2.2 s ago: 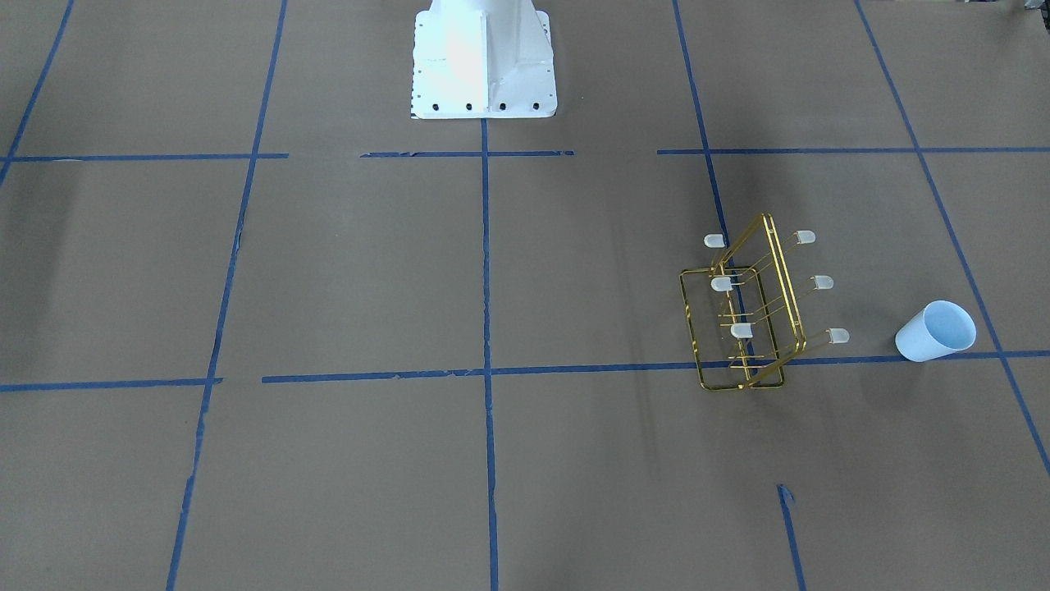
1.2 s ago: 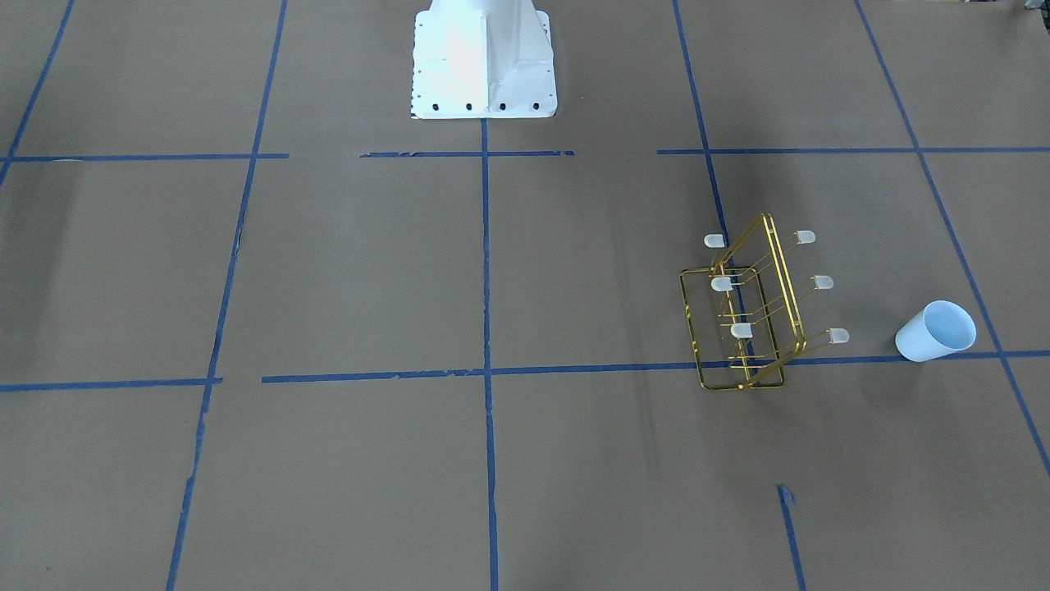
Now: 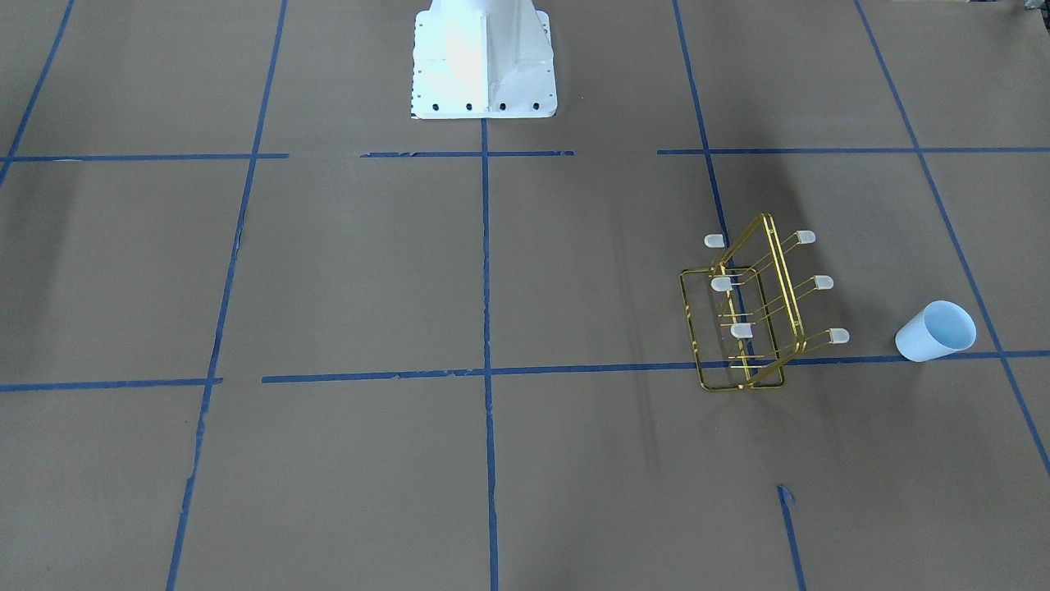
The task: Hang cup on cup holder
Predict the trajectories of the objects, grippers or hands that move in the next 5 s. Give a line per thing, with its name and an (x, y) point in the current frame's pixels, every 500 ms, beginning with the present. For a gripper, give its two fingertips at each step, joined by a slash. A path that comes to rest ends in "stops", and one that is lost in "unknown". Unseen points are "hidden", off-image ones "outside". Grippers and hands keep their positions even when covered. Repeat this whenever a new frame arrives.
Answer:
robot's left gripper: outside outside/(1048, 278) (1045, 306)/(982, 298) (1020, 302)/(958, 299) (987, 295)/(924, 289) (984, 301)/(921, 297) (957, 301)/(899, 298) (952, 309)/(895, 308) (944, 309)/(889, 309) (957, 313)/(903, 315) (953, 325)/(900, 327)

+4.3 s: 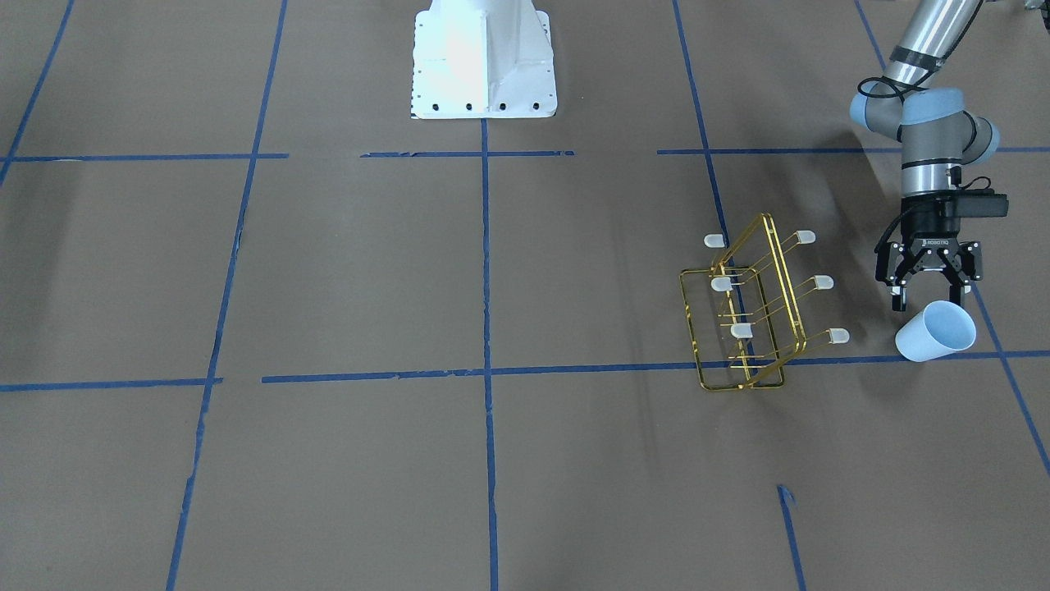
light blue cup: (935, 332) (936, 332) (936, 332) (940, 331) (954, 330) (968, 329) (974, 306) (977, 275) (974, 243) (946, 209) (887, 188)
robot's left gripper: (954, 311)/(900, 312) (953, 320)/(900, 322) (955, 330)/(903, 332) (967, 334)/(915, 338) (963, 340)/(917, 343) (993, 342)/(940, 344) (1033, 314)/(970, 325) (1028, 277)/(975, 298) (976, 235)/(953, 262) (932, 199)/(936, 223) (869, 183)/(890, 197)

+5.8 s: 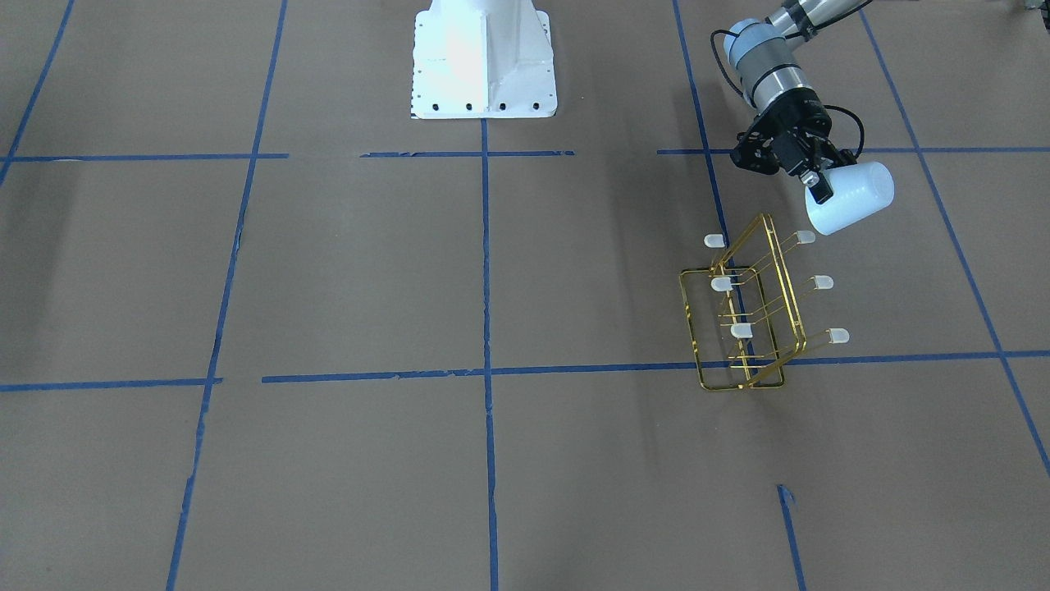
light blue cup: (850, 197) (843, 206) (835, 213) (827, 218) (819, 223) (815, 225) (814, 225) (813, 226) (801, 239) (789, 251) (789, 253)
robot's left gripper: (828, 201)/(858, 208) (830, 208)/(861, 214) (813, 218)/(844, 223) (796, 227)/(829, 232) (794, 229)/(826, 234) (792, 230)/(824, 235) (791, 230)/(826, 235) (790, 229)/(825, 235) (783, 228)/(824, 235) (782, 226)/(828, 234) (814, 212)/(859, 224)

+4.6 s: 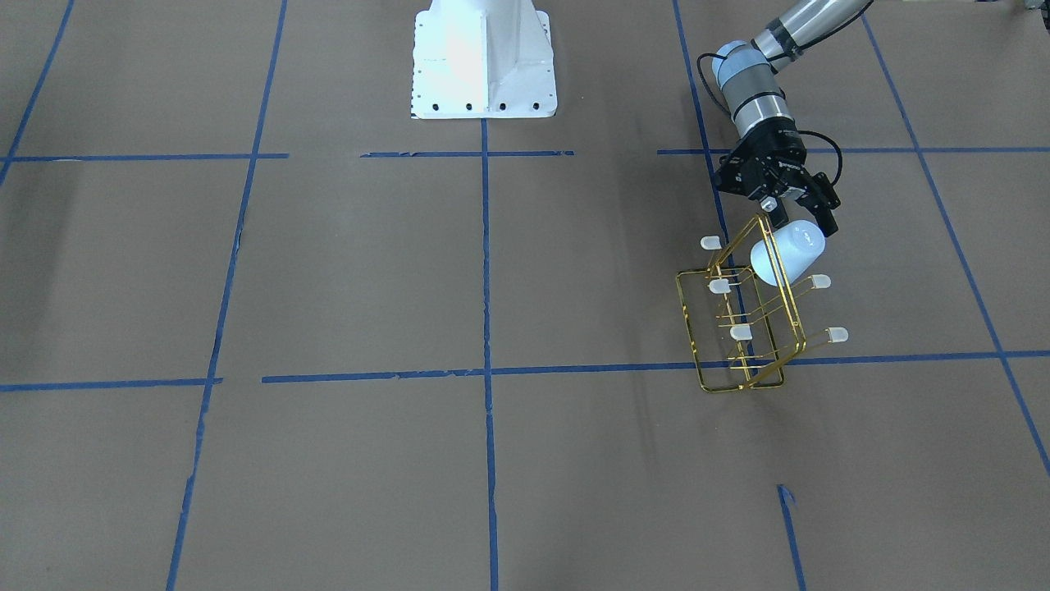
robot's left gripper: (783, 226)/(830, 234) (822, 209)/(868, 221) (930, 193)/(950, 223) (1039, 220)/(986, 246) outside/(1005, 265) outside/(1020, 259) outside/(1036, 236) outside/(1043, 234) outside/(1048, 236) outside/(1048, 231) outside/(1048, 226)

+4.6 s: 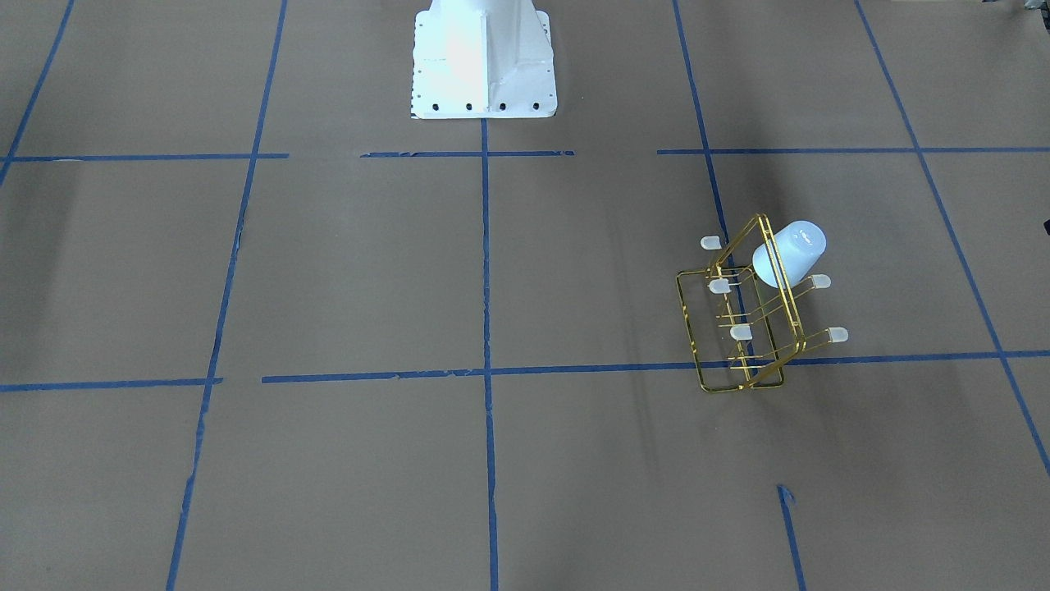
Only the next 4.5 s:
robot's left gripper: outside/(1048, 230) outside/(1048, 228) outside/(1048, 231) outside/(1044, 211) outside/(1048, 182) outside outside stops

